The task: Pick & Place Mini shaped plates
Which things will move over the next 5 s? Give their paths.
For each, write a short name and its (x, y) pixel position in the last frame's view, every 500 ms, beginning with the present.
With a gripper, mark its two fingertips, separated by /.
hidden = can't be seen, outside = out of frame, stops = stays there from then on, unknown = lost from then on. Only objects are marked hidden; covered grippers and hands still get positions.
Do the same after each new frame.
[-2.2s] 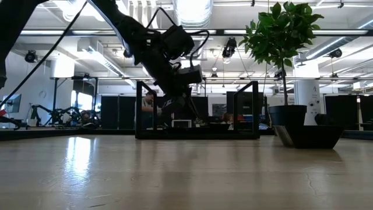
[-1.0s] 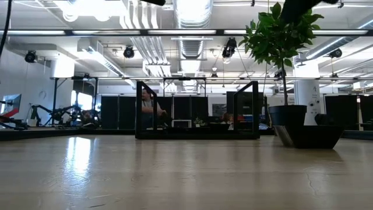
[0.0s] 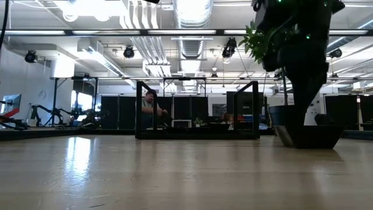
black square mini plate: (308, 136) (308, 136) (297, 129) (243, 88) (214, 53) (214, 76) (205, 94) (207, 118) (212, 119) (214, 120) (217, 122)
robot's right gripper: (298, 113)/(300, 113) (298, 127)/(299, 128) (299, 134)/(299, 134) (251, 79)/(251, 79) (223, 51)/(223, 51) (223, 73)/(223, 73) (213, 90)/(213, 90) (216, 109)/(217, 109) (223, 110)/(223, 110) (221, 110)/(223, 110) (219, 107)/(222, 107)

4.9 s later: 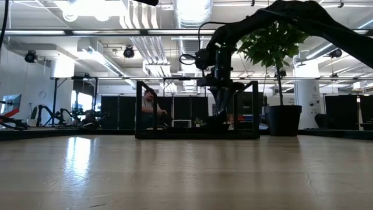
robot's left gripper: (156, 2)/(156, 3) (155, 3)/(155, 4) (154, 5)/(154, 6) (154, 5)/(154, 6) (154, 5)/(154, 6) (154, 5)/(154, 6) (153, 5)/(153, 6) outside outside outside outside
robot's right gripper: (219, 108)/(223, 109) (218, 95)/(221, 95) (217, 110)/(219, 110) (220, 116)/(222, 115) (219, 117)/(221, 116) (216, 107)/(218, 106) (212, 54)/(213, 54) outside outside outside outside

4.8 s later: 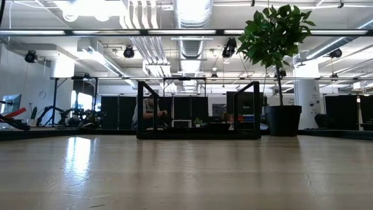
black leaf-shaped mini plate: hidden hidden hidden hidden hidden hidden hidden (299, 72) (242, 59) (221, 51) (215, 46)
robot's left gripper: outside outside outside outside outside outside outside outside outside (200, 18)/(198, 22) (201, 34)/(200, 38)
robot's right gripper: outside outside outside outside outside outside outside (303, 60)/(303, 60) (251, 57)/(251, 57) (237, 49)/(237, 49) (230, 44)/(230, 44)

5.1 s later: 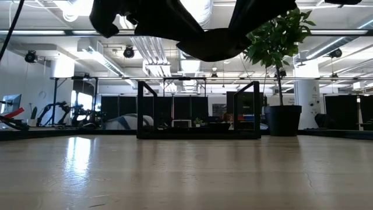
black leaf-shaped mini plate: (214, 45) (212, 40) (207, 46) (193, 50) (179, 53) (173, 65) (179, 92) (179, 111) (178, 119) (177, 123) (177, 125)
robot's left gripper: (200, 37)/(198, 41) (199, 40)/(199, 41) (198, 45)/(198, 45) (185, 39)/(185, 39) (169, 42)/(169, 42) (169, 62)/(169, 62) (177, 85)/(177, 85) (171, 107)/(171, 107) (173, 114)/(173, 114) stops
robot's right gripper: (230, 41)/(230, 41) (230, 32)/(230, 32) (232, 33)/(228, 31) outside outside outside stops

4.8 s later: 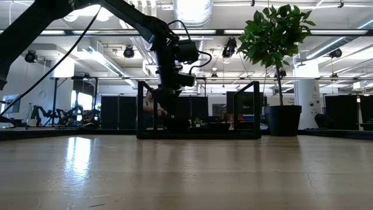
robot's left gripper: (173, 112)/(172, 113) (178, 111)/(178, 112) (167, 118)/(166, 120) (165, 117)/(164, 119) (174, 92)/(174, 93) (164, 18)/(164, 18) outside outside outside (84, 13)/(84, 13) (87, 34)/(87, 34)
robot's right gripper: outside outside outside outside outside outside outside outside outside outside (318, 1)/(318, 1)

